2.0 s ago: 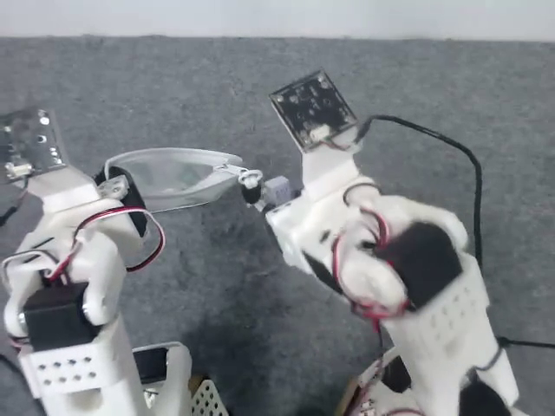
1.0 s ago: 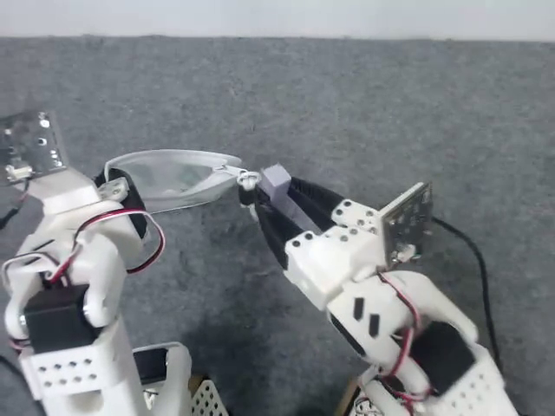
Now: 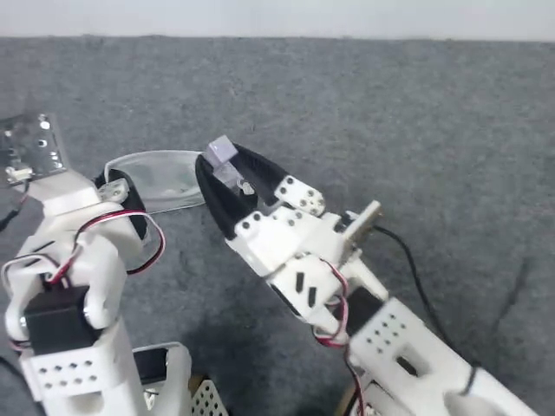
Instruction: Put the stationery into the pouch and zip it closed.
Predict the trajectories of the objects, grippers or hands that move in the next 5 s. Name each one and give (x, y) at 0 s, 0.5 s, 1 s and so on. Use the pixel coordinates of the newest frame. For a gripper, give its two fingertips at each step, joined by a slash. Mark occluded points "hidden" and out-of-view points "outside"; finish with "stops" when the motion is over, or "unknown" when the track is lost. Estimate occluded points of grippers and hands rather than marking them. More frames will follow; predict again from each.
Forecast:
lavender rectangular eraser: (221, 153) (207, 157) (199, 159) hidden (177, 192) (175, 191) (174, 191) (174, 191) (174, 191) (175, 192) (179, 196)
right gripper: (200, 154)/(232, 144) (189, 159)/(215, 146) (180, 163)/(203, 146) (184, 173)/(206, 149) (204, 186)/(228, 164) (231, 196)/(256, 178) (230, 193)/(251, 175) (227, 193)/(249, 171) (227, 193)/(247, 174) (228, 197)/(244, 185) (241, 215)/(255, 203)

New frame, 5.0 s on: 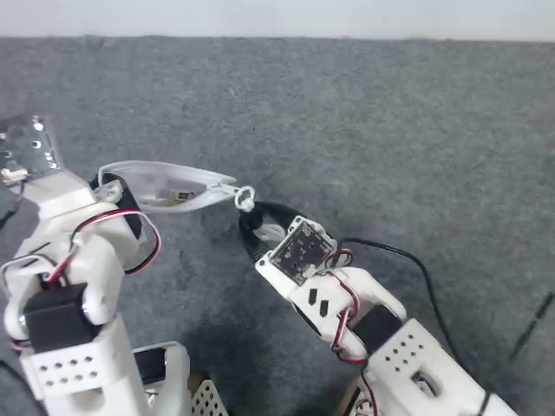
translucent white mesh zipper pouch: (165, 186) (182, 190) (212, 194) (199, 234) (187, 251) (186, 242) (197, 237) (198, 236) (196, 234) (190, 221) (183, 205)
lavender rectangular eraser: (179, 196) (193, 196) hidden hidden hidden hidden hidden hidden hidden hidden hidden
left gripper: (97, 176)/(105, 173) (97, 172)/(147, 157) (164, 139)/(222, 140) (180, 141)/(236, 151) (163, 160)/(218, 172) (156, 210)/(211, 223) (168, 223)/(217, 247) (174, 226)/(222, 254) (179, 226)/(227, 258) (175, 214)/(209, 235) (169, 199)/(186, 207)
right gripper: (241, 215)/(255, 203) (251, 240)/(264, 228) (258, 265)/(270, 254) (258, 260)/(270, 247) (260, 243)/(274, 230) (259, 231)/(275, 218) (265, 211)/(281, 198) (266, 207)/(281, 194) (266, 207)/(281, 195) (257, 230)/(270, 218) (246, 258)/(257, 247)

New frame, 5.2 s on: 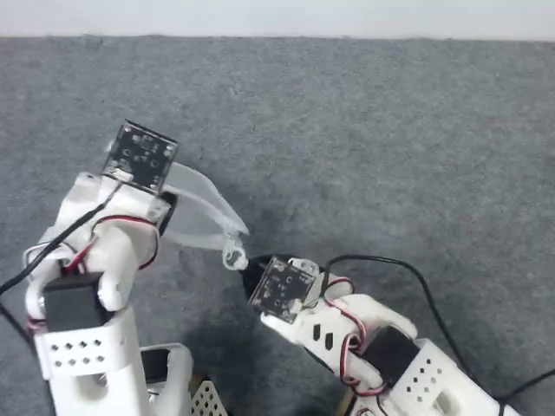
translucent white mesh zipper pouch: (180, 198) (229, 189) (248, 205) (266, 214) (276, 203) (283, 191) (283, 191) (283, 188) (283, 185) (282, 183) (280, 181)
left gripper: (166, 192)/(176, 195) (240, 192)/(248, 198) (265, 203)/(272, 212) (225, 201)/(256, 233) (217, 213)/(255, 254) (222, 223)/(260, 268) (234, 209)/(273, 253) (250, 212)/(274, 238) (266, 214)/(275, 224) (267, 213)/(273, 219) (264, 210)/(271, 216)
right gripper: (242, 270)/(251, 258) (241, 294)/(251, 281) (241, 295)/(251, 281) (255, 275)/(266, 261) (265, 255)/(278, 242) (272, 240)/(286, 227) (273, 240)/(288, 226) (276, 237)/(291, 224) (279, 235)/(295, 221) (293, 218)/(310, 206) (310, 199)/(327, 187)

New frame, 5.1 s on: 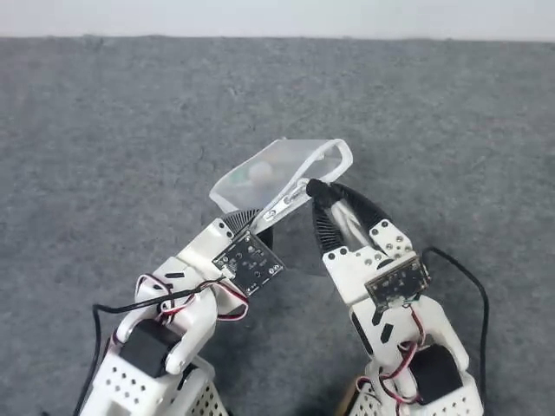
right gripper: (313, 195)/(330, 183) (327, 188)/(340, 181) (319, 210)/(334, 197) (288, 254)/(306, 229) (275, 263)/(291, 235) (272, 252)/(290, 225) (278, 235)/(293, 215) (287, 219)/(298, 209) (300, 205)/(310, 195) (318, 190)/(330, 179) (346, 168)/(360, 158)

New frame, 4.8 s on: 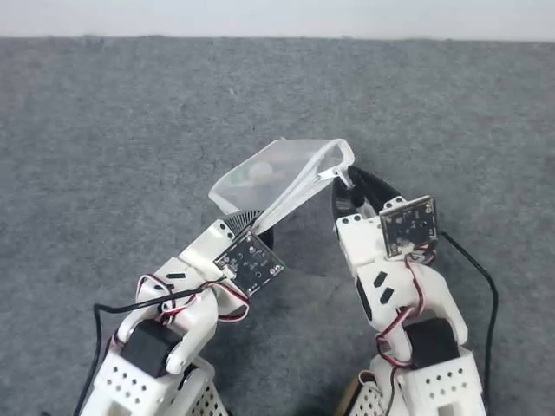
translucent white mesh zipper pouch: (280, 179) (278, 179) (278, 180) (271, 171) (268, 173) (273, 202) (278, 226) stops
lavender rectangular eraser: (238, 190) (234, 188) (234, 188) (231, 184) (228, 181) (228, 189) (232, 198) stops
left gripper: (265, 210)/(271, 216) (265, 211)/(271, 218) (266, 212)/(272, 218) (255, 204)/(262, 209) (238, 201)/(265, 215) (226, 209)/(278, 235) (219, 207)/(255, 224) (201, 192)/(207, 194) (204, 195)/(209, 197) (212, 199)/(217, 201) (217, 199)/(223, 200)
right gripper: (336, 177)/(349, 166) (360, 156)/(376, 146) (369, 149)/(396, 142) (366, 166)/(400, 160) (366, 179)/(403, 173) (369, 177)/(408, 173) (371, 178)/(401, 175) (375, 179)/(383, 179) (381, 190)/(388, 189) (369, 210)/(377, 209) (362, 230)/(370, 229)

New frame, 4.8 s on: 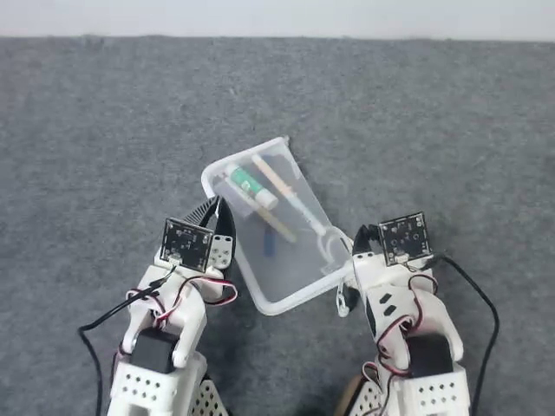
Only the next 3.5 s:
left gripper: (217, 195)/(222, 197) (218, 205)/(224, 205) (215, 231)/(221, 232) (213, 243)/(219, 244) (212, 245)/(218, 247) stops
right gripper: (363, 225)/(371, 224) (361, 236)/(369, 235) (364, 270)/(372, 269) (365, 285)/(373, 283) stops

